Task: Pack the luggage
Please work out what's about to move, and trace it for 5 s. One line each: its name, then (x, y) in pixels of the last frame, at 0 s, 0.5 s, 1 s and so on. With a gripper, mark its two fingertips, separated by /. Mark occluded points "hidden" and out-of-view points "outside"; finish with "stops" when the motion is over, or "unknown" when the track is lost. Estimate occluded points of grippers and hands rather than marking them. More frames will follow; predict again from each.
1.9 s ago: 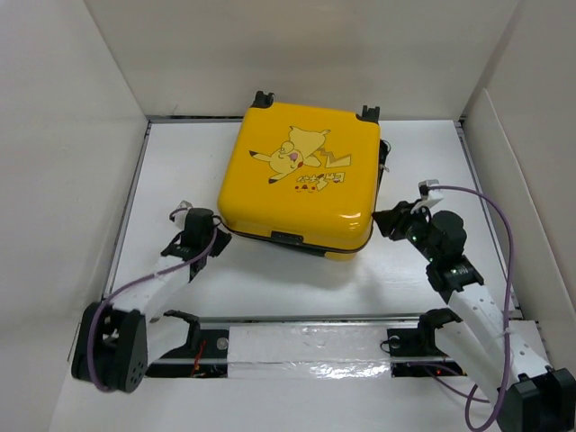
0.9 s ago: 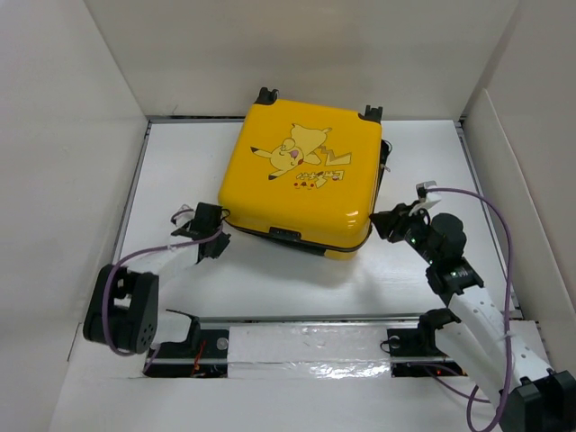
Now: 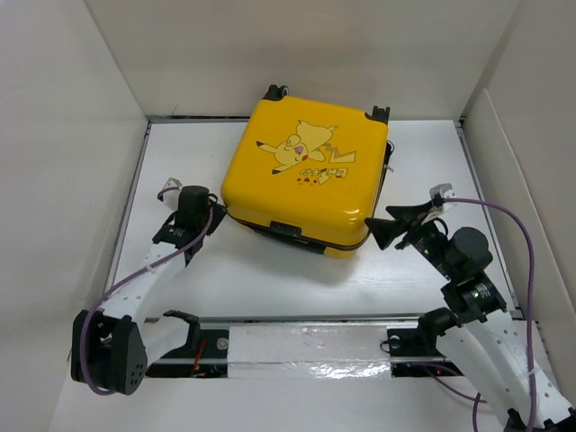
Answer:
yellow Pikachu suitcase: (307, 174) (308, 173) (310, 170) (312, 167) (312, 166) (312, 166) (311, 166) (310, 166) (311, 165) (317, 160) (317, 160)
robot's left gripper: (218, 215)/(222, 208) (222, 227)/(232, 213) (228, 218)/(238, 202) (232, 180)/(241, 167) (239, 226)/(239, 226) (267, 248)/(267, 248) (291, 243)/(292, 243) (303, 229)/(304, 229) (316, 231)/(317, 231) (305, 213)/(308, 213) (203, 153)/(211, 143)
robot's right gripper: (364, 217)/(385, 206) (362, 221)/(383, 210) (361, 221)/(385, 210) (367, 224)/(377, 219) (371, 235)/(378, 234) (368, 224)/(381, 221) (365, 221)/(371, 217) (363, 222)/(363, 222) (349, 252)/(349, 252) (307, 264)/(307, 264) (406, 192)/(408, 193)

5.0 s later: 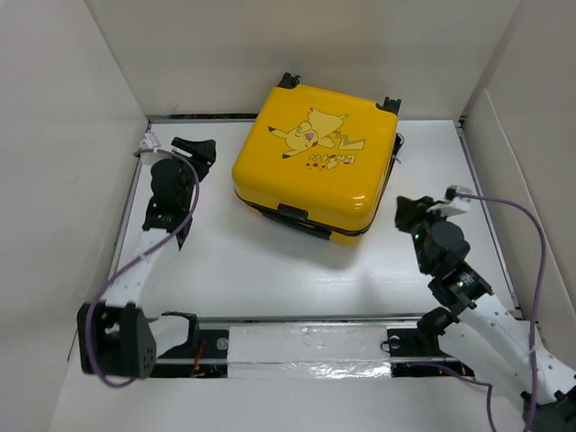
yellow Pikachu suitcase: (317, 160) (317, 160) (319, 161) (322, 162) (322, 162) (322, 162) (320, 165) (314, 176) (306, 177) stops
robot's left gripper: (203, 153)/(211, 143) (232, 159)/(241, 149) (227, 196)/(235, 187) (248, 199)/(264, 190) (229, 135)/(241, 121) (258, 145)/(265, 130) (255, 175)/(255, 158) (239, 206)/(243, 189) (227, 192)/(239, 178) (221, 193)/(229, 187) (217, 222)/(223, 216)
robot's right gripper: (397, 196)/(400, 197) (393, 195)/(399, 198) (378, 196)/(387, 197) (385, 207)/(406, 211) (406, 158)/(428, 167) (398, 163)/(413, 177) (384, 160)/(400, 170) (374, 160)/(395, 165) (359, 147)/(379, 152) (393, 196)/(393, 196) (385, 228)/(394, 225)

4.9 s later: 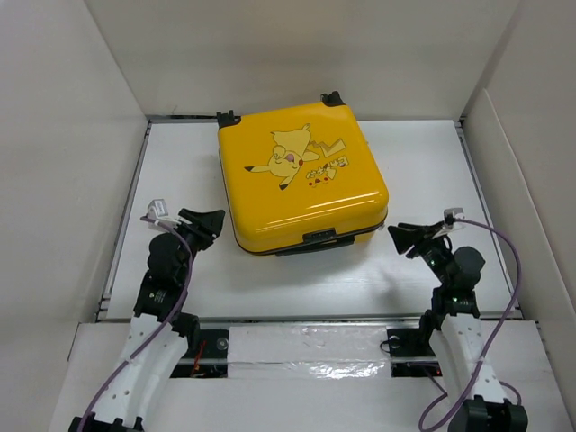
yellow Pikachu suitcase: (302, 177) (302, 177) (302, 177) (301, 176) (295, 174) (299, 171) (311, 168) (325, 168) (326, 180) (332, 193) (332, 193)
robot's left gripper: (214, 217)/(221, 211) (224, 232)/(229, 227) (221, 234)/(227, 229) (220, 235)/(223, 232) (233, 244)/(236, 242) (240, 240)/(242, 238) (262, 237)/(265, 235) (288, 232)/(291, 231) (246, 216)/(263, 212) (228, 222)/(241, 214) (235, 204)/(243, 198)
robot's right gripper: (388, 225)/(397, 223) (375, 233)/(385, 230) (375, 224)/(379, 222) (377, 224)/(377, 224) (362, 233)/(362, 233) (348, 239)/(348, 239) (310, 243)/(310, 243) (302, 239)/(302, 239) (289, 250)/(289, 250) (321, 273)/(332, 258) (403, 183)/(428, 187)

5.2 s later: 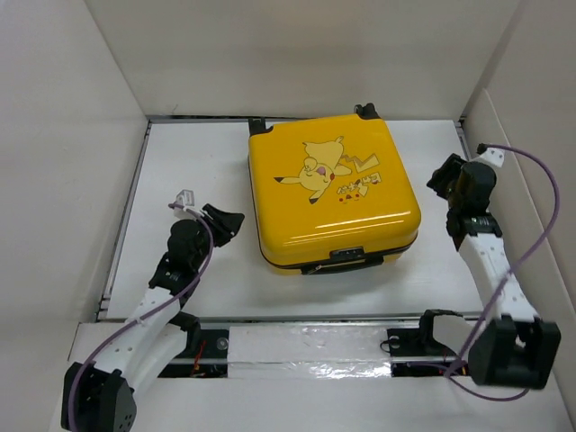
yellow Pikachu suitcase: (332, 193) (321, 192) (301, 191) (306, 186) (308, 185) (308, 184) (309, 184) (307, 182) (314, 179) (322, 177) (333, 181)
robot's left gripper: (235, 218)/(240, 215) (256, 242)/(260, 240) (266, 257)/(270, 256) (262, 243)/(267, 242) (262, 240)/(266, 239) (261, 239)/(266, 237) (262, 239)/(266, 237) (261, 235)/(266, 233) (270, 231)/(275, 230) (268, 223)/(274, 221) (237, 199)/(256, 189)
robot's right gripper: (433, 171)/(450, 179) (377, 157)/(393, 159) (328, 124)/(347, 121) (346, 111)/(362, 104) (364, 235)/(372, 231) (350, 250)/(356, 245) (345, 250)/(352, 244) (341, 245)/(341, 245) (324, 271)/(324, 271) (291, 258)/(291, 258) (323, 274)/(323, 274)

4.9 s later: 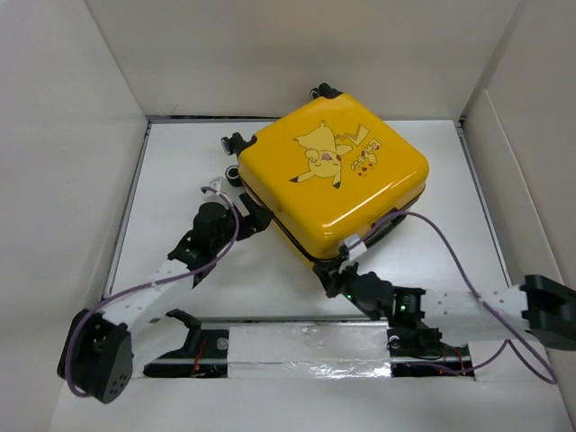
yellow Pikachu suitcase: (331, 179) (337, 187) (335, 189) (336, 189) (331, 191) (309, 192) (318, 172) (353, 171) (360, 172) (361, 185) (363, 188)
robot's left gripper: (249, 219)/(269, 212) (218, 156)/(233, 137) (235, 162)/(247, 143) (247, 153)/(252, 140) (234, 163)/(238, 151) (209, 203)/(214, 195) (246, 206)/(251, 200) (288, 200)/(294, 196) (297, 220)/(298, 219) (235, 172)/(249, 159) (252, 156)/(266, 146)
robot's right gripper: (312, 267)/(312, 267) (325, 280)/(325, 280) (318, 282)/(318, 282) (316, 281)/(316, 281) (319, 284)/(319, 284) (341, 276)/(341, 276) (381, 229)/(381, 229) (324, 239)/(324, 239) (282, 235)/(282, 235) (322, 269)/(322, 269) (330, 274)/(330, 274)

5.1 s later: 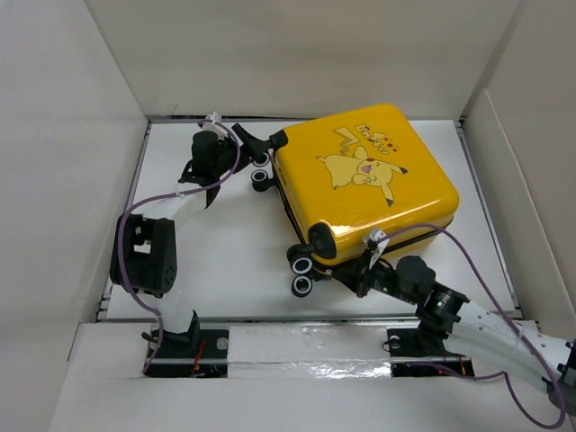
robot's left gripper: (253, 155)/(267, 145) (258, 153)/(269, 145) (260, 154)/(269, 146) (244, 192)/(244, 192) (252, 168)/(266, 161) (263, 169)/(276, 164) (268, 165)/(279, 160) (257, 171)/(257, 171) (289, 198)/(304, 205) (306, 229)/(323, 246) (317, 246)/(327, 259)
robot's right gripper: (330, 274)/(330, 274) (330, 271)/(330, 271) (331, 270)/(331, 270) (338, 260)/(338, 260) (362, 262)/(362, 262) (358, 261)/(358, 261) (356, 262)/(356, 262) (340, 263)/(340, 263) (331, 261)/(339, 250) (393, 232)/(402, 233) (436, 193)/(467, 213)

